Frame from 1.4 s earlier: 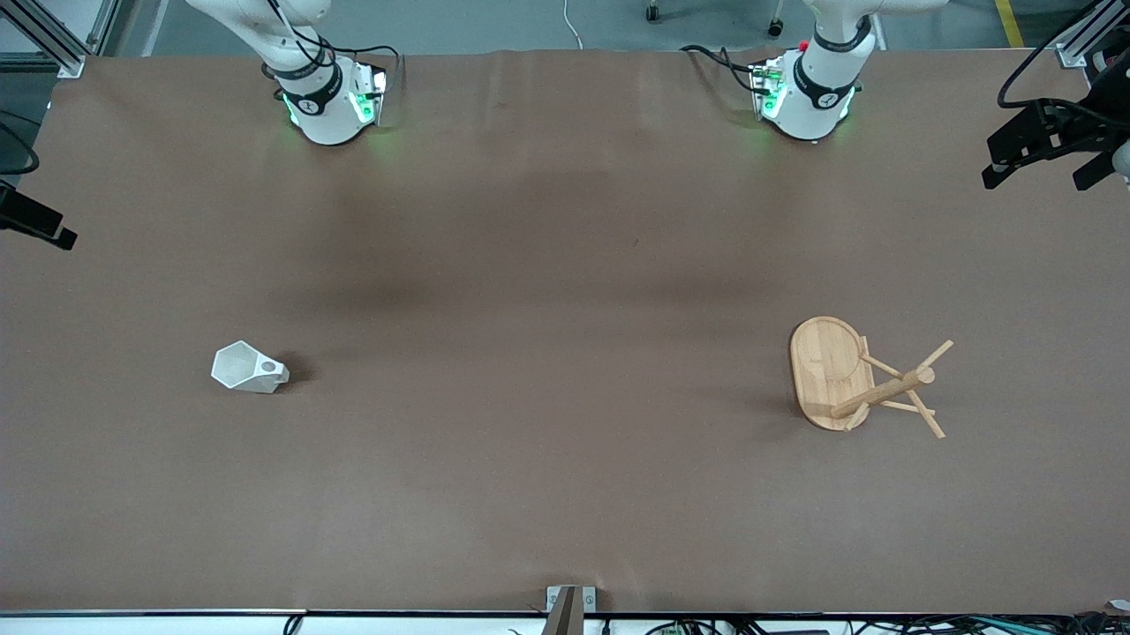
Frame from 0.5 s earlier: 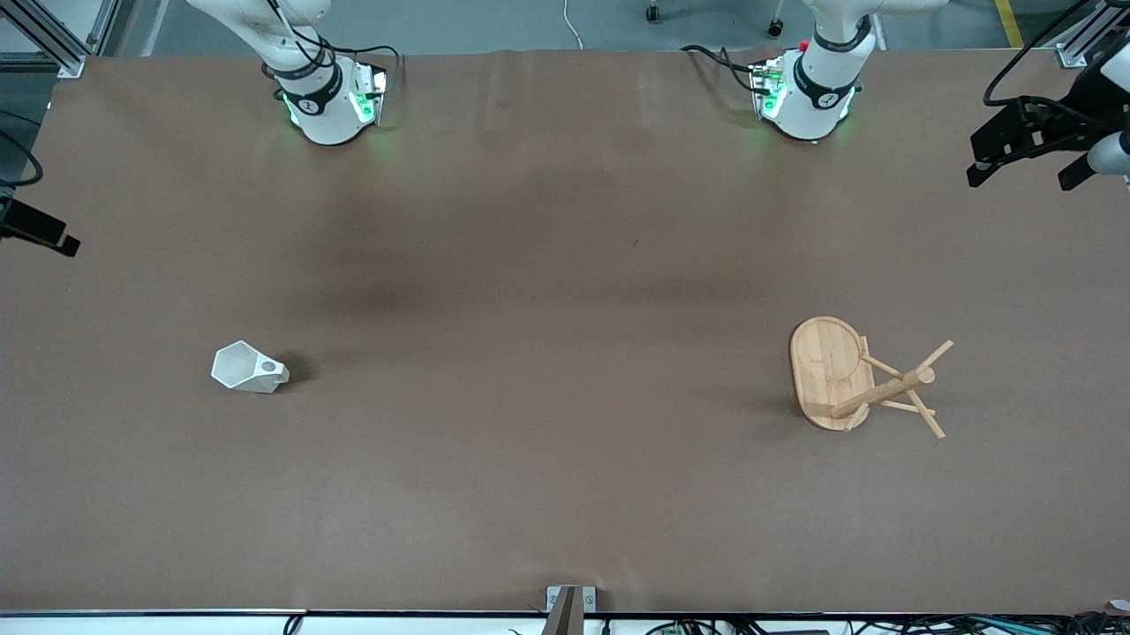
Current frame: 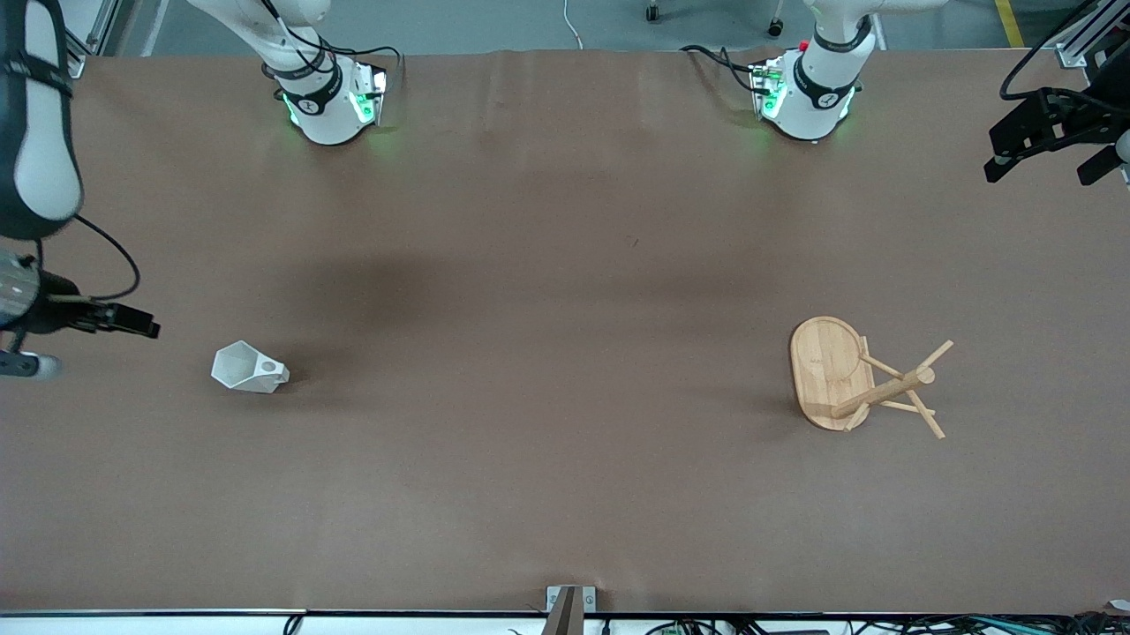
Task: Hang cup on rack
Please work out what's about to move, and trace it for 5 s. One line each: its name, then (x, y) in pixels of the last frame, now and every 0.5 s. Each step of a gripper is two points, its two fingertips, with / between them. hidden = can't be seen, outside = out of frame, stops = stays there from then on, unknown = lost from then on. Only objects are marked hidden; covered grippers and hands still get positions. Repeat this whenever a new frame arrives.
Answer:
white faceted cup: (249, 367) (249, 367) (249, 367) (249, 367) (247, 357) (312, 322) (444, 282) (549, 252) (590, 229) (608, 219) (613, 214)
robot's left gripper: (991, 176)/(1076, 179) (994, 174)/(1080, 180) (993, 174)/(1080, 180) (991, 174)/(1078, 180) (992, 174)/(1079, 181) (990, 171)/(1077, 190) (963, 164)/(1033, 208) (900, 144)/(937, 202) (806, 146)/(829, 207) (736, 143)/(757, 206) (674, 158)/(697, 218)
robot's right gripper: (96, 326)/(152, 331) (157, 363)/(206, 362) (193, 365)/(232, 362) (221, 369)/(231, 368) (226, 359)/(228, 358) (292, 322)/(293, 322) (437, 287)/(438, 286) (552, 252)/(553, 252) (587, 230)/(588, 229) (600, 221)/(600, 221) (606, 218)/(607, 218)

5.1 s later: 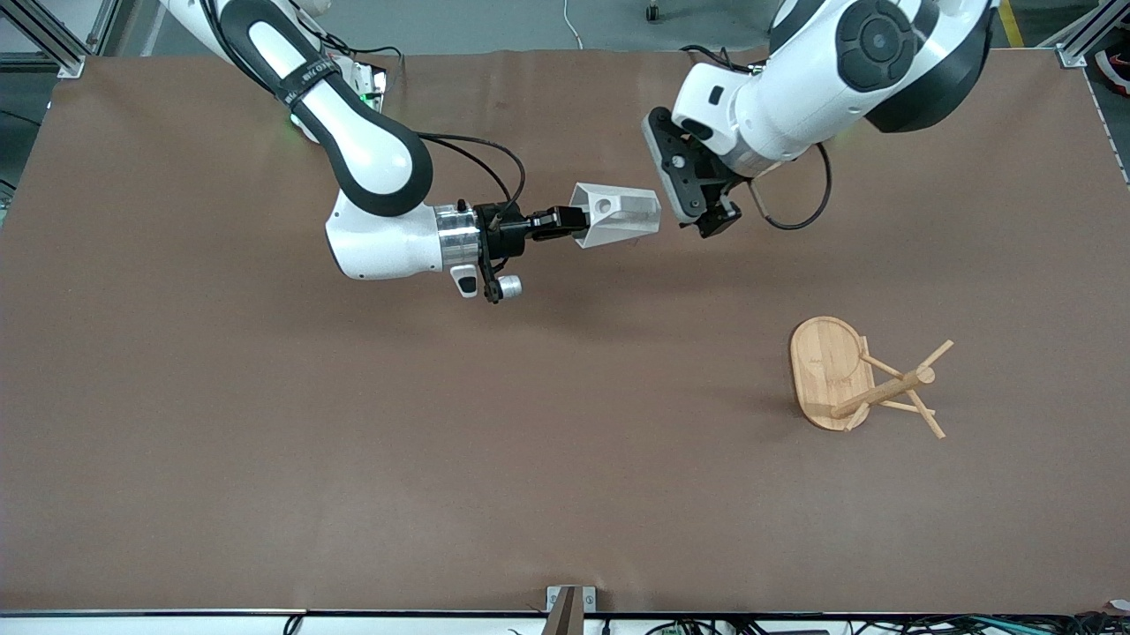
white faceted cup: (614, 213) (616, 213) (617, 212) (618, 212) (617, 212) (621, 218) (667, 250) (754, 305) (795, 349) (812, 367) (834, 373)
robot's left gripper: (663, 162)/(686, 221) (650, 177)/(674, 234) (636, 170)/(659, 227) (629, 184)/(653, 240) (627, 186)/(647, 232) (633, 186)/(653, 228) (661, 209)/(688, 247) (754, 266)/(788, 293) (782, 317)/(818, 332) (800, 338)/(837, 349) (818, 344)/(854, 352)
robot's right gripper: (607, 217)/(607, 217) (609, 214)/(610, 214) (611, 214)/(612, 214) (611, 215)/(612, 215) (612, 215)/(613, 215) (613, 214)/(618, 211) (550, 269)/(566, 259) (397, 356)/(425, 345) (206, 380)/(259, 367) (88, 306)/(156, 311) outside/(37, 244)

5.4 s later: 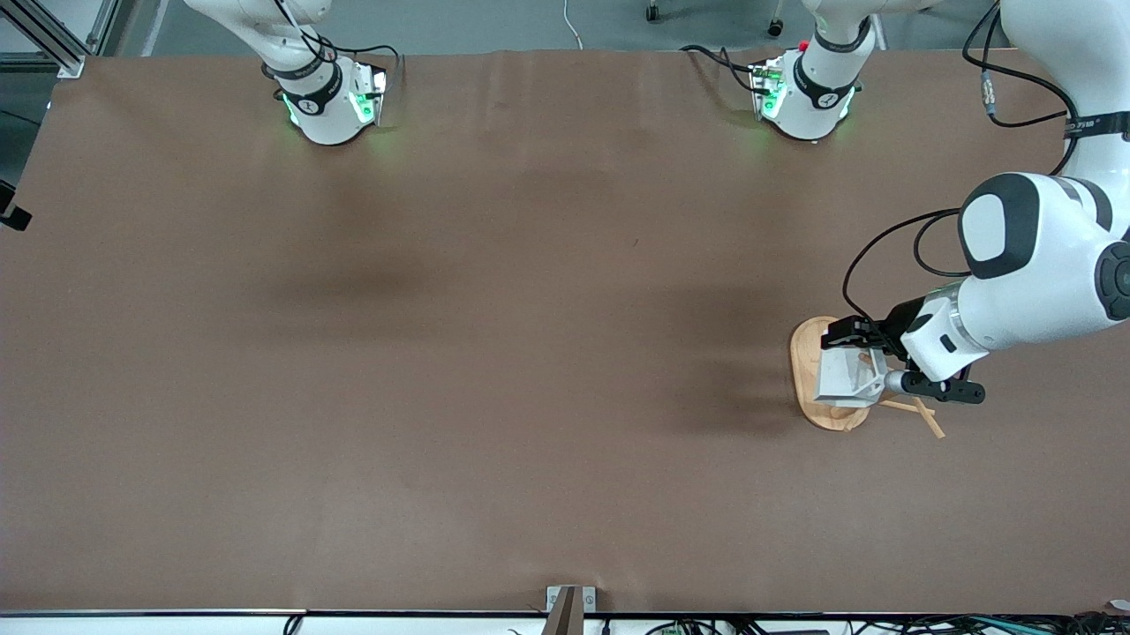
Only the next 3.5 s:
white faceted cup: (849, 376) (848, 367) (866, 395) (866, 389) stops
robot's left gripper: (827, 343)/(862, 350) (824, 336)/(859, 341) (822, 318)/(867, 322) (867, 301)/(918, 304) (909, 277)/(972, 282) (951, 198)/(1026, 204) (956, 192)/(1031, 198) (943, 204)/(1021, 209)

